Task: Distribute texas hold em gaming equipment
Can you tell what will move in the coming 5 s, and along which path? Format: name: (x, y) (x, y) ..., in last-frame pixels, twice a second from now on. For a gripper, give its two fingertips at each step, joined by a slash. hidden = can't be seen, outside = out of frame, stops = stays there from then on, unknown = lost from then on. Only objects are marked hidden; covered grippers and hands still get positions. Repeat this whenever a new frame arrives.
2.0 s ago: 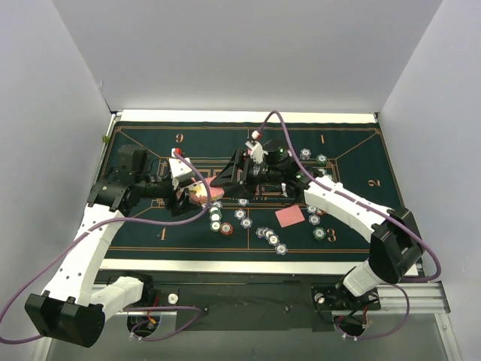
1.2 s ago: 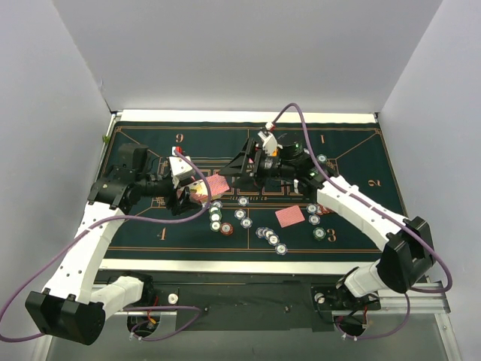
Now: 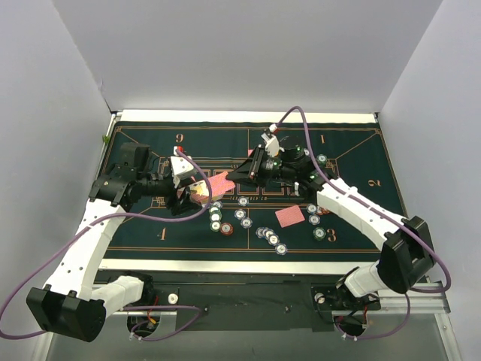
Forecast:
red-backed playing card: (220, 184) (233, 174) (248, 156) (257, 147) (256, 156) (256, 158) stops
red-backed playing card: (210, 188) (210, 188) (210, 187) (210, 187) (211, 187) (211, 187) (211, 187) (212, 188) (214, 188) (220, 187) (225, 185)
right gripper: (225, 178)/(227, 179) (240, 165)/(241, 167) (256, 147)/(257, 149) (264, 141)/(265, 142) (257, 154)/(262, 156) (244, 160)/(256, 166) (231, 167)/(250, 176) (222, 174)/(242, 183) (219, 181)/(230, 187) (221, 183)/(225, 185) (228, 180)/(230, 182)

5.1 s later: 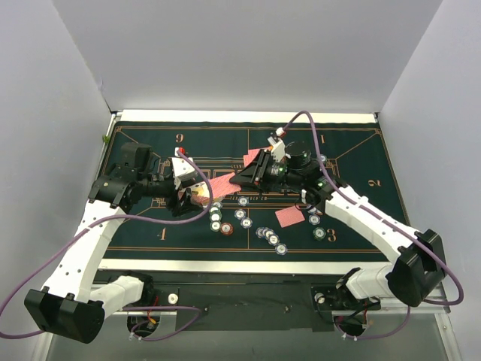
red-backed playing card: (225, 185) (250, 173) (275, 189) (289, 209) (292, 211) (290, 213) stops
right gripper: (229, 180)/(231, 182) (256, 169)/(258, 170) (280, 184)/(282, 185) (294, 204)/(296, 206) (285, 203)/(291, 207) (253, 193)/(264, 200) (224, 186)/(238, 195) (215, 186)/(223, 193) (221, 184)/(226, 188) (221, 182)/(234, 191) (219, 186)/(226, 191)

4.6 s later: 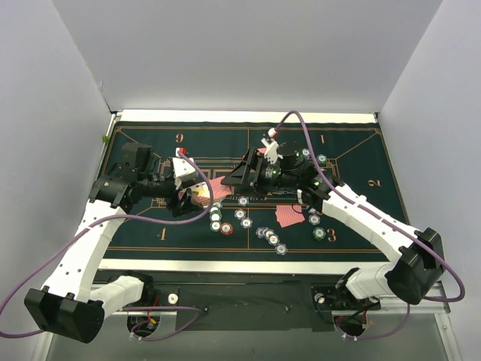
red-backed number card: (216, 188) (216, 188) (220, 187) (229, 182) (250, 167) (253, 170) (241, 170) (236, 172) (234, 175) stops
right gripper: (220, 182)/(234, 192) (219, 186)/(225, 191) (222, 186)/(224, 188) (233, 181)/(234, 183) (254, 164)/(256, 166) (255, 164)/(258, 165) (242, 160)/(245, 161) (235, 166)/(241, 166) (229, 173)/(240, 173) (228, 175)/(243, 176) (241, 154)/(258, 162)

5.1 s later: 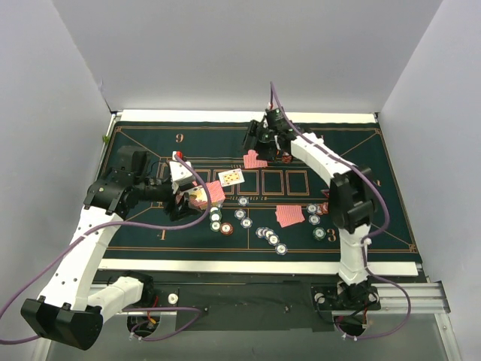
right gripper: (244, 150)/(261, 159) (245, 160)/(264, 168) (248, 148)/(267, 157) (244, 136)/(261, 148) (216, 180)/(231, 191) (213, 187)/(226, 196) (211, 189)/(225, 198) (213, 192)/(224, 199) (223, 186)/(227, 190) (224, 183)/(235, 191) (217, 193)/(221, 195)

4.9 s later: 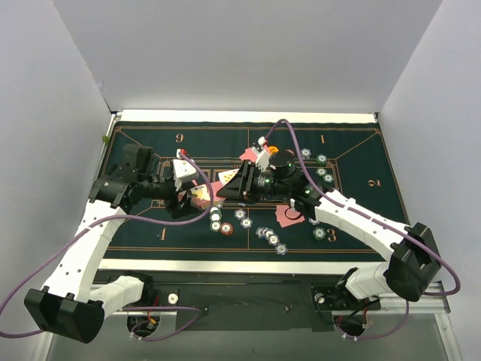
red-backed number card: (212, 192) (215, 191) (219, 189) (219, 188) (218, 190) (223, 186) (235, 182) (254, 171) (259, 169) (254, 176) (246, 180)
right gripper: (216, 193)/(220, 196) (222, 191)/(224, 193) (229, 187)/(231, 188) (232, 181)/(239, 188) (221, 189)/(230, 196) (225, 187)/(229, 190) (239, 182)/(240, 184) (257, 169)/(259, 171) (255, 164)/(258, 165) (247, 174)/(249, 175) (239, 180)/(242, 180)

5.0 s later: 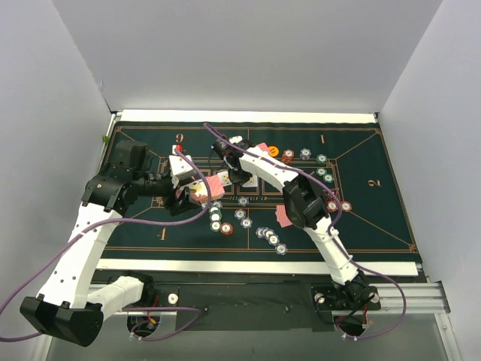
red-backed number card: (210, 187) (209, 187) (208, 188) (208, 188) (208, 188) (209, 189) (214, 188) (225, 184) (244, 176) (263, 168) (268, 173)
right gripper: (238, 180)/(242, 180) (228, 184)/(246, 183) (227, 175)/(244, 183) (223, 173)/(240, 185) (214, 180)/(229, 192) (210, 185)/(224, 194) (215, 185)/(218, 187) (226, 180)/(228, 182) (246, 171)/(247, 172) (265, 161)/(267, 163) (264, 166)/(267, 166)

